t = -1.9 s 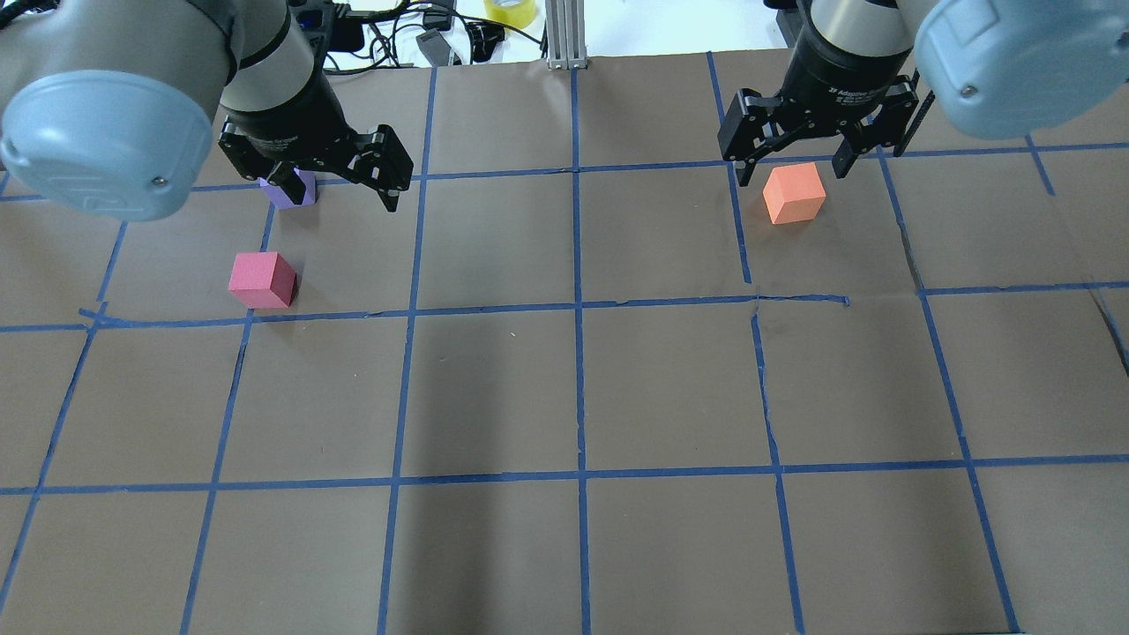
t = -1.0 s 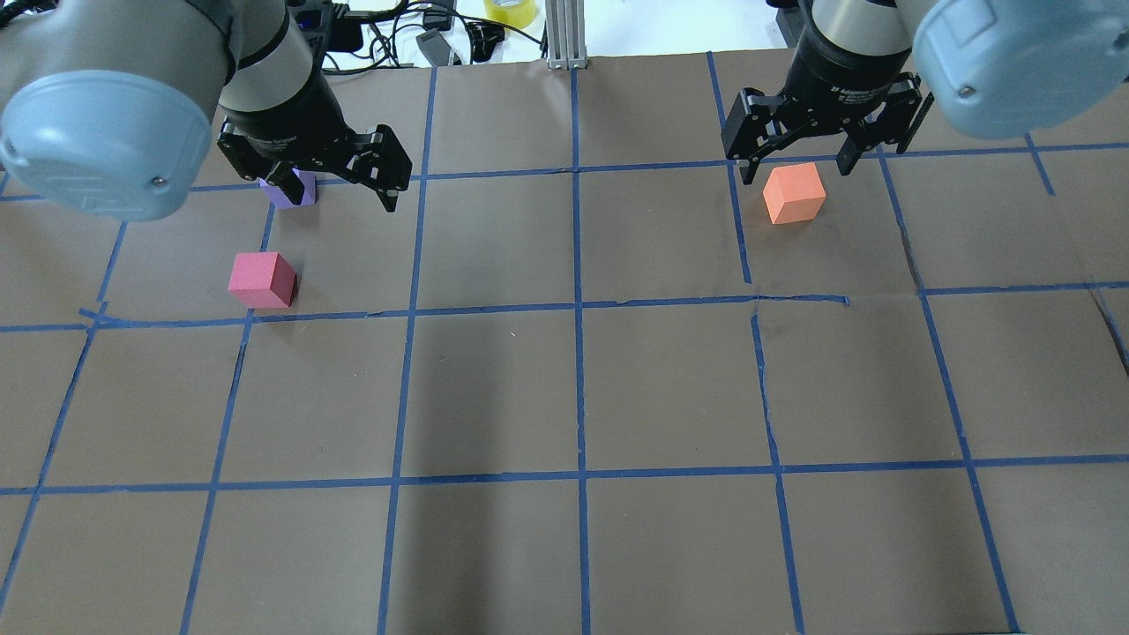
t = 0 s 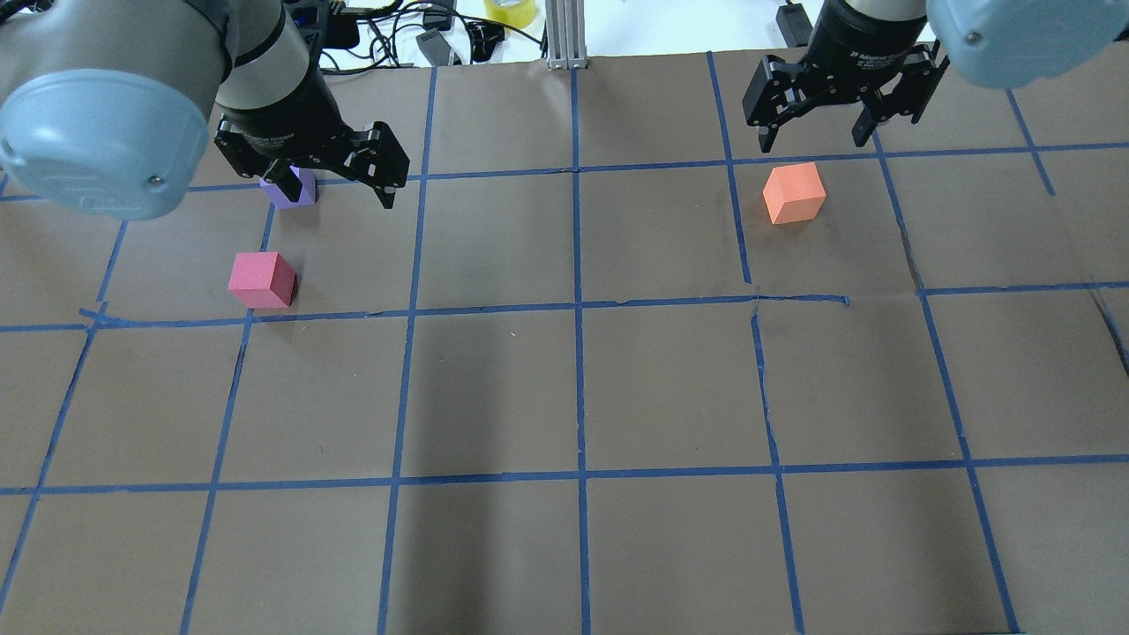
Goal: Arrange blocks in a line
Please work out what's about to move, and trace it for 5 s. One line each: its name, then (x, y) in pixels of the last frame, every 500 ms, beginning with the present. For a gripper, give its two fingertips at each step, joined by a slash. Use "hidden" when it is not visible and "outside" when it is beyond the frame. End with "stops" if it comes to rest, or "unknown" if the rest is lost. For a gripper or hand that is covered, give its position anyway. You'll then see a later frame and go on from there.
orange block: (794, 192) (794, 192) (794, 192) (795, 193) (746, 192) (636, 193) (555, 198) stops
robot's left gripper: (303, 197)/(389, 201) (304, 197)/(389, 202) (304, 197)/(389, 202) (304, 197)/(389, 202) (304, 197)/(389, 202) (303, 197)/(388, 202) (298, 197)/(383, 201) (298, 197)/(383, 201) (297, 197)/(382, 202) (288, 198)/(372, 202) (301, 176)/(379, 177)
robot's right gripper: (769, 144)/(854, 140) (770, 134)/(837, 129) (774, 168)/(832, 160) (771, 192)/(823, 185) (746, 190)/(782, 186) (611, 191)/(647, 192) (530, 197)/(566, 197) (536, 200)/(572, 200) (535, 203)/(577, 202) (547, 174)/(607, 174) (626, 124)/(701, 125)

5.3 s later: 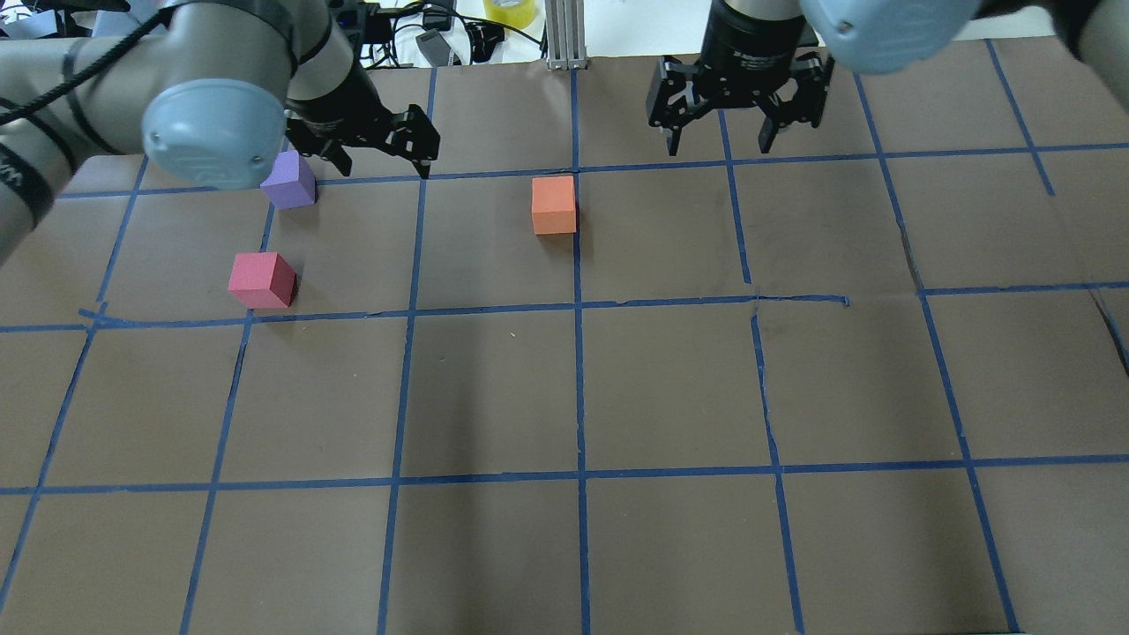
orange block: (554, 205) (554, 205) (554, 205) (554, 205) (554, 205) (553, 199) (480, 181) (379, 161) (256, 194) (256, 209) (265, 222)
robot's left gripper: (356, 171)/(427, 172) (452, 172)/(516, 171) (497, 173)/(556, 170) (518, 181)/(576, 174) (522, 200)/(579, 193) (536, 209)/(570, 204) (496, 182)/(531, 179) (367, 164)/(403, 162) (241, 196)/(277, 196) (231, 216)/(265, 215) (252, 227)/(285, 224)
robot's right gripper: (680, 153)/(764, 152) (748, 183)/(840, 184) (837, 104)/(936, 115) (832, 105)/(932, 109) (821, 117)/(920, 117) (824, 113)/(923, 113) (825, 112)/(926, 112) (828, 104)/(930, 104) (832, 81)/(936, 82) (837, 73)/(942, 74) (844, 73)/(949, 75)

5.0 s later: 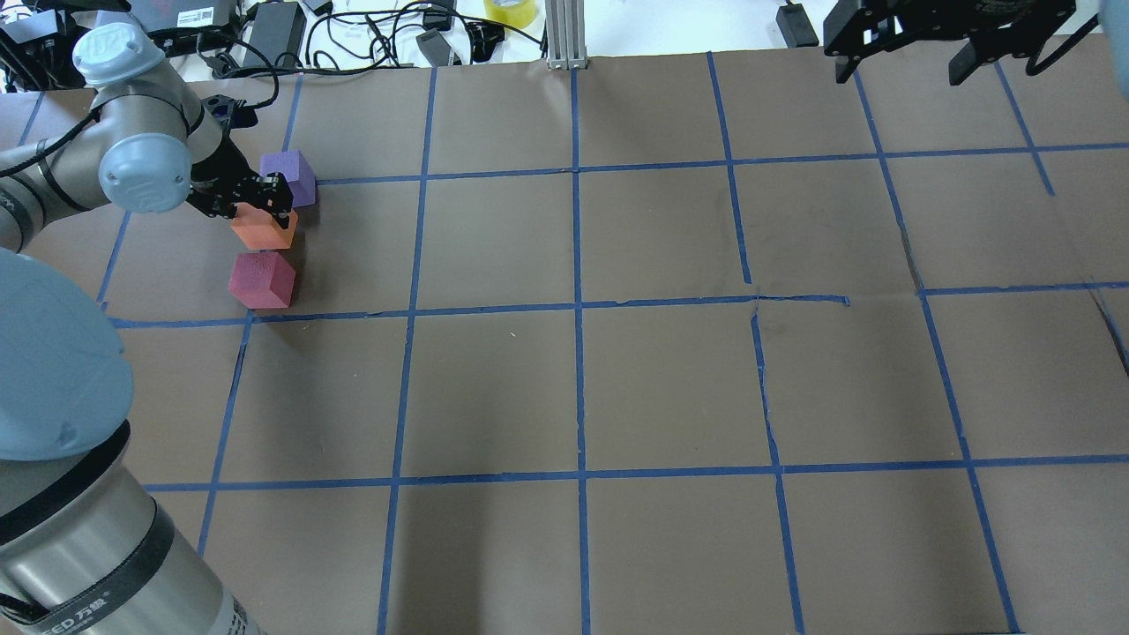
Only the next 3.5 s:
robot's left gripper: (252, 227)/(285, 224) (268, 235)/(302, 232) (268, 230)/(301, 229) (263, 231)/(297, 230) (260, 234)/(295, 233) (237, 223)/(295, 221) (241, 183)/(311, 188) (314, 158)/(394, 171)
robot's right gripper: (844, 73)/(949, 75) (846, 82)/(952, 84) (842, 105)/(948, 107) (842, 118)/(949, 120) stops

